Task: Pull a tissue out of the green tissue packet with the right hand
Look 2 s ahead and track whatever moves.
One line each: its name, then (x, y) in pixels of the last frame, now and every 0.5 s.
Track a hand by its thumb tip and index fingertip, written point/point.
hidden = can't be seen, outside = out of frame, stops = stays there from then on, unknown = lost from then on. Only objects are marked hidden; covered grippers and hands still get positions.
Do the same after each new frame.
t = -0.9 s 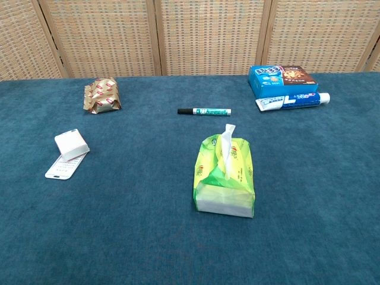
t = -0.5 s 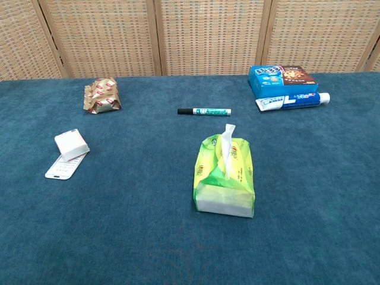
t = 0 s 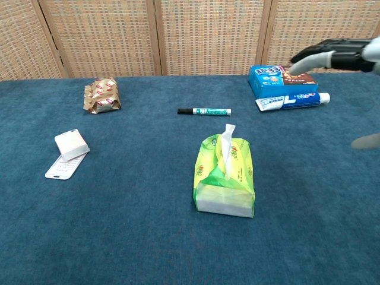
white tissue: (227, 148) (227, 148) (223, 147) (221, 113) (224, 43)
right robot hand: (353, 144)/(290, 73) (245, 154)/(204, 131) (221, 142)/(213, 140) (211, 113)/(204, 108) outside

